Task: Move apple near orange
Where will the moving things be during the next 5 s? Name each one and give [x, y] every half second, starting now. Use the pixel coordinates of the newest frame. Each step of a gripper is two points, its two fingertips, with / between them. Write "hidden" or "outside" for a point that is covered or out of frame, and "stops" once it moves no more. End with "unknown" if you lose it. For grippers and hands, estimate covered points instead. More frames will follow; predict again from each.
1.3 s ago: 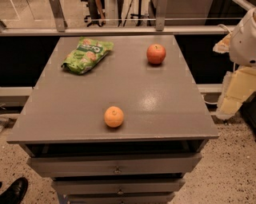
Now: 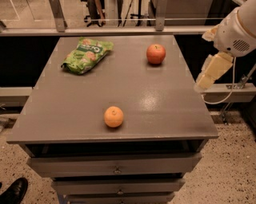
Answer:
red apple: [156, 54] [156, 54] [156, 54] [156, 54] [156, 54] [155, 55] [155, 55] [154, 56] [159, 51] [162, 44] [158, 55]
robot gripper: [203, 37]/[198, 90] [191, 35]/[180, 79] [180, 36]/[168, 73] [171, 38]/[159, 69] [162, 39]/[150, 65] [158, 42]/[148, 63] [154, 45]/[146, 62] [150, 48]/[145, 60] [155, 41]/[150, 54] [158, 33]/[154, 47] [153, 44]/[150, 58]

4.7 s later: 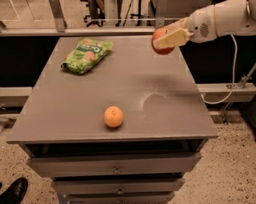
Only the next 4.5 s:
red apple: [163, 41] [155, 62] [148, 78] [145, 87] [142, 95] [141, 101] [139, 106] [138, 109] stops
robot gripper: [159, 31]/[155, 44] [150, 51]/[147, 65] [142, 66]/[141, 82] [140, 73]/[139, 93] [137, 81]/[137, 103] [134, 86]/[135, 109] [131, 91]/[134, 115] [132, 91]/[137, 122] [138, 80]/[147, 129] [162, 64]/[168, 112]

